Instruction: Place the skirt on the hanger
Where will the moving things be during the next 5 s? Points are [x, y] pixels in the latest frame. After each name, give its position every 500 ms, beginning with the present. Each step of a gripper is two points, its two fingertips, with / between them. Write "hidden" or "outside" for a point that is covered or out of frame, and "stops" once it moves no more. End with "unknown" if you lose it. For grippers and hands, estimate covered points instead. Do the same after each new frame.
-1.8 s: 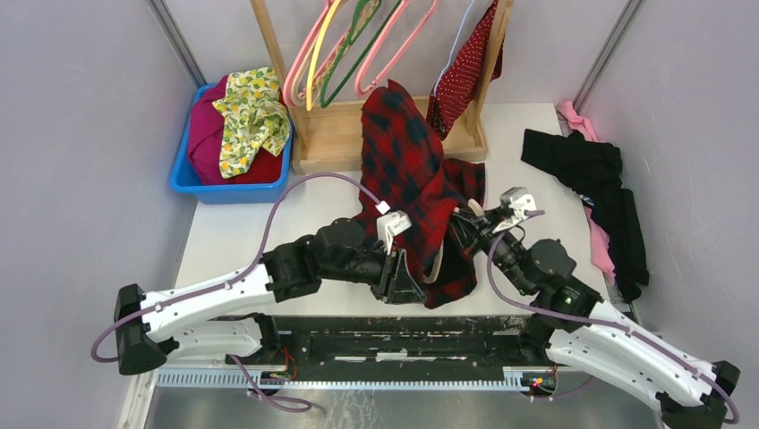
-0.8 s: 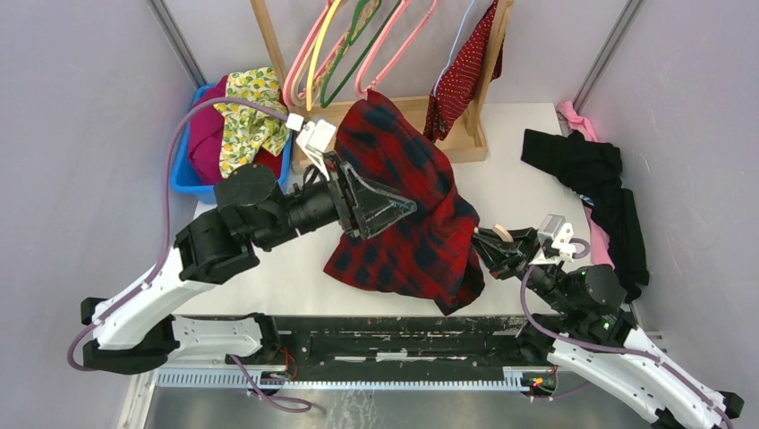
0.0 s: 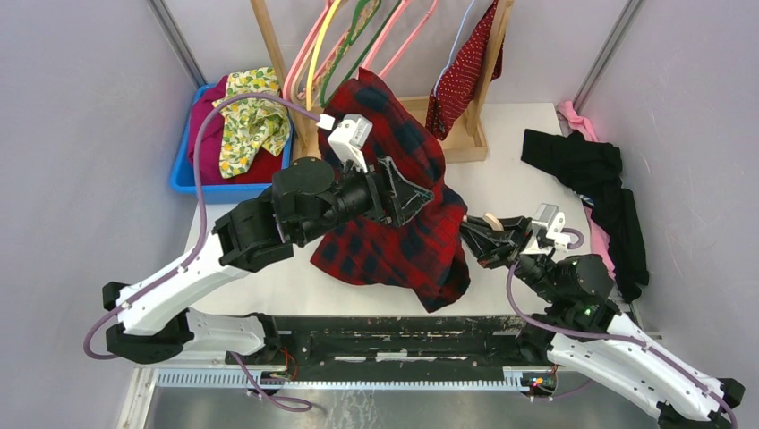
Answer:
red and navy plaid skirt: [389, 201] [381, 200] [376, 197] [374, 193] [372, 191] [370, 191] [368, 190] [366, 180] [368, 171] stops
wooden hanger: [412, 197] [402, 192] [396, 188] [394, 183] [392, 182] [388, 184] [384, 187] [383, 176] [385, 164] stops
robot's left gripper: [406, 186]/[432, 193] [399, 166]/[430, 172] [402, 161]/[437, 167] [417, 160]/[424, 161] [411, 154]/[418, 155] [402, 158]/[409, 160] [402, 169]/[409, 172] [400, 160]/[407, 163] [403, 143]/[411, 146] stops
robot's right gripper: [449, 216]/[449, 216] [441, 213]/[441, 213] [430, 214]/[430, 214] [426, 209]/[427, 209] [418, 204]/[419, 203] [402, 217]/[411, 198] [411, 240]/[428, 208] [442, 252]/[462, 228] [424, 287]/[435, 269] [381, 317]/[392, 290] [346, 313]/[367, 288]

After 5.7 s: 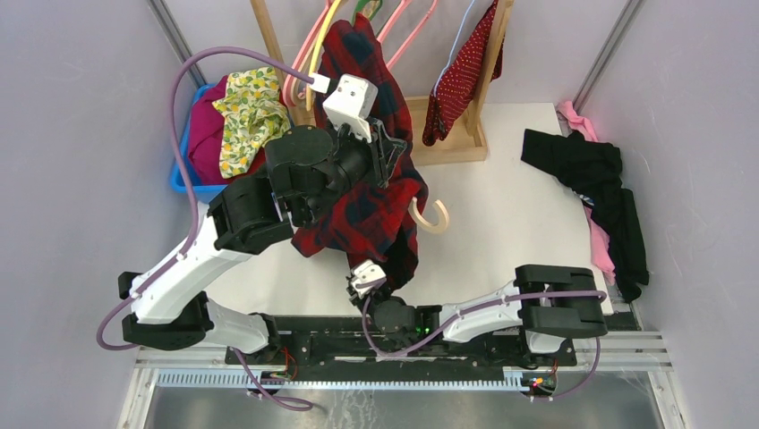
red and navy plaid skirt: [362, 164] [352, 167] [357, 171] [375, 175] [394, 193] [405, 207] [399, 228] [393, 237] [407, 234] [428, 240] [420, 261]
wooden hanger: [379, 158] [374, 157] [373, 156] [379, 162] [388, 176] [393, 189] [390, 205] [382, 210] [389, 211] [397, 220] [406, 237]
robot's left gripper: [396, 138]/[404, 141] [387, 137]/[395, 140] [384, 137]/[392, 140] [395, 141]/[403, 145] [403, 153]/[410, 157] [406, 167]/[412, 171] [399, 186]/[404, 189] [386, 192]/[390, 193] [394, 189]/[394, 190] [402, 200]/[400, 202] [401, 211]/[400, 212]
robot's right gripper: [347, 275]/[353, 270] [358, 279]/[358, 279] [382, 287]/[382, 287] [429, 270]/[429, 270] [467, 249]/[467, 249] [480, 235]/[480, 235] [472, 217]/[472, 217] [442, 212]/[442, 212] [448, 208]/[448, 208] [460, 187]/[460, 187] [431, 218]/[431, 218]

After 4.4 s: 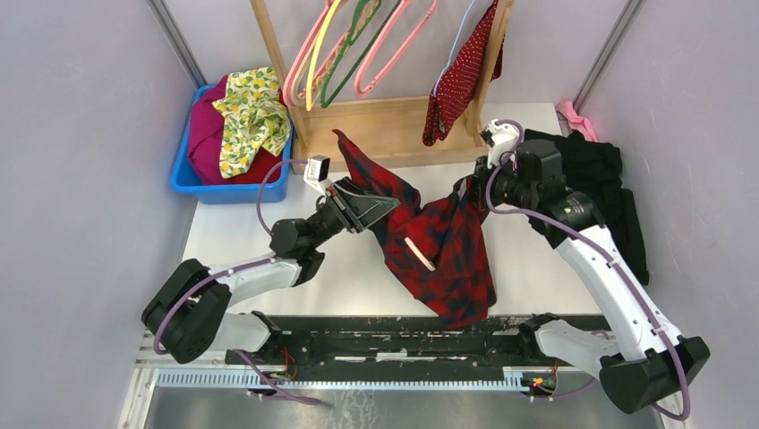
red and navy plaid skirt: [429, 237] [420, 261] [417, 265] [415, 268] [412, 271] [410, 272] [409, 273] [409, 273] [409, 272] [406, 268] [403, 264]
wooden hanger: [396, 218] [406, 236] [407, 245] [405, 249] [402, 251] [399, 251] [397, 251] [397, 251] [397, 251] [397, 246] [397, 241]
robot's left gripper: [402, 197]/[400, 199] [402, 209]/[400, 210] [399, 214]/[399, 214] [397, 215]/[396, 215] [392, 219]/[392, 219] [387, 218]/[387, 218] [383, 218]/[383, 217] [382, 217]/[382, 217] [382, 217]/[382, 216] [382, 214]/[382, 213] [379, 202]/[379, 201]
robot's right gripper: [462, 188]/[462, 188] [434, 216]/[434, 216] [408, 237]/[409, 237] [398, 239]/[410, 238] [407, 223]/[426, 223] [438, 209]/[458, 213] [464, 217]/[489, 218] [462, 250]/[479, 247] [433, 279]/[447, 268] [415, 279]/[429, 266] [406, 282]/[415, 273]

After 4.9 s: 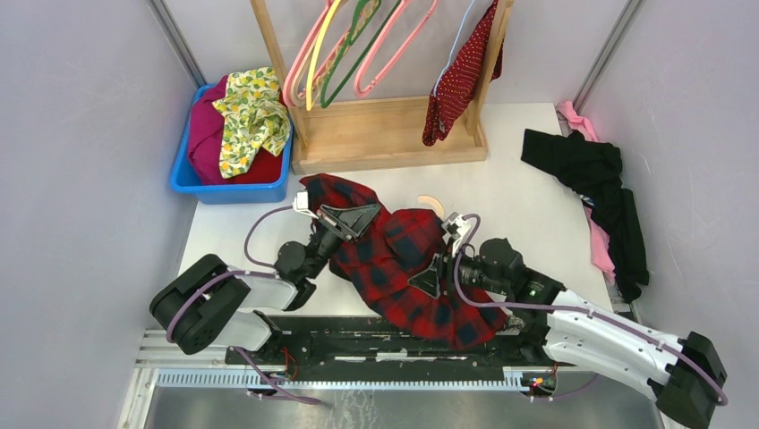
red and navy plaid skirt: [404, 264] [396, 258] [413, 257] [429, 255] [440, 257] [444, 261] [442, 265] [441, 267] [436, 264] stops
wooden hanger: [397, 242] [391, 234] [407, 233] [423, 232] [434, 234] [439, 236] [438, 237] [435, 237] [434, 231] [436, 225] [434, 224]
robot's left gripper: [379, 204]/[379, 203] [374, 193]/[373, 192] [387, 186]/[385, 184] [379, 198]/[388, 195] [338, 204]/[362, 197] [350, 203]/[367, 202] [344, 202]/[350, 205] [338, 196]/[341, 202] [331, 199]/[331, 199] stops
robot's right gripper: [408, 281]/[417, 272] [402, 278]/[404, 276] [424, 268]/[426, 266] [454, 262]/[457, 260] [473, 262]/[475, 259] [478, 266]/[481, 263] [478, 269]/[480, 266] [474, 269]/[476, 266] [473, 264]/[476, 261] [479, 254]/[481, 251] [478, 253]/[481, 250]

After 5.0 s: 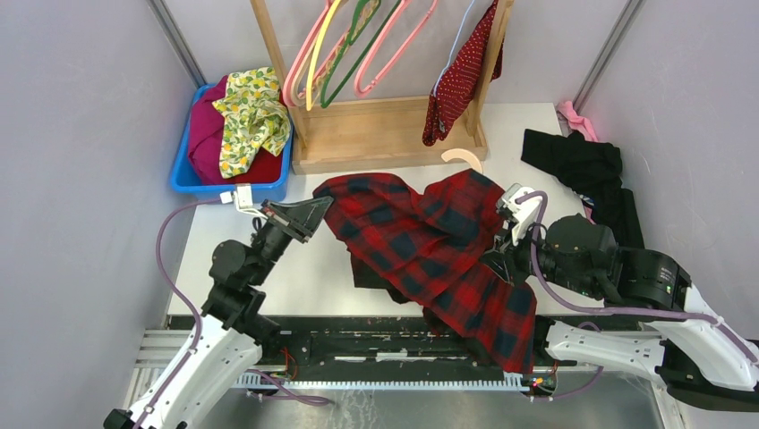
red and navy plaid skirt: [436, 258] [437, 258] [448, 261] [457, 267] [464, 272] [468, 275] [469, 277] [472, 274] [475, 267] [474, 258] [468, 247]
wooden hanger: [434, 224] [435, 224] [443, 228] [451, 233] [460, 238] [467, 242] [468, 243] [472, 239] [474, 230] [470, 220] [459, 205]
robot's left gripper: [327, 194]/[328, 194] [326, 191]/[327, 191] [317, 187]/[323, 186] [321, 190]/[333, 191] [338, 196]/[350, 207] [344, 197]/[356, 211] [353, 198]/[360, 210] [350, 202]/[350, 202] [341, 199]/[341, 199] [344, 200]/[344, 200] [337, 201]/[348, 200]
robot's right gripper: [478, 253]/[481, 250] [478, 254]/[480, 251] [484, 259]/[486, 256] [484, 262]/[486, 259] [501, 269]/[503, 266] [504, 273]/[506, 270] [505, 275]/[507, 272] [509, 270]/[512, 267] [514, 258]/[516, 256] [507, 251]/[510, 249] [487, 229]/[490, 227]

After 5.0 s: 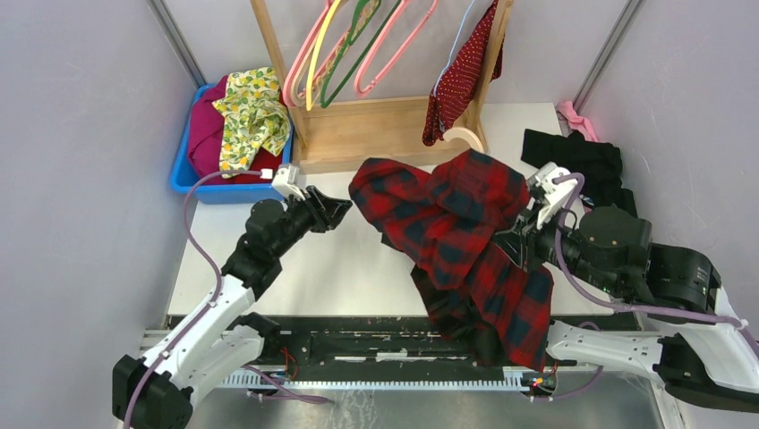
red and navy plaid skirt: [467, 248] [488, 234] [511, 231] [532, 245] [534, 254] [536, 256] [532, 258] [516, 248] [497, 217] [481, 172] [464, 127]
wooden hanger: [458, 206] [487, 188] [517, 182] [541, 199] [537, 207] [539, 211] [535, 212] [516, 200] [497, 165] [483, 113] [468, 61]
red polka-dot garment: [464, 76] [464, 76] [464, 76] [463, 76] [466, 78] [479, 76] [471, 72] [467, 73] [462, 63] [452, 44] [442, 25]
light blue wire hanger: [460, 43] [460, 43] [460, 43] [459, 43] [465, 43] [487, 45] [495, 38] [493, 37] [489, 33] [485, 23] [482, 13]
robot's left gripper: [338, 201]/[349, 201] [332, 171]/[345, 171] [402, 153]/[414, 155] [415, 118]/[430, 118] [436, 103]/[450, 105] [487, 110]/[500, 115] [517, 114]/[529, 123] [477, 131]/[491, 139] [407, 101]/[427, 107] [332, 137]/[353, 141] [335, 159]/[355, 162]
robot's right gripper: [488, 231]/[491, 229] [485, 200]/[488, 198] [546, 216]/[551, 215] [560, 230]/[564, 229] [558, 238]/[562, 237] [560, 240]/[564, 239] [558, 243]/[562, 241] [543, 233]/[547, 231] [503, 201]/[507, 199] [446, 129]/[450, 127] [472, 91]/[476, 91]

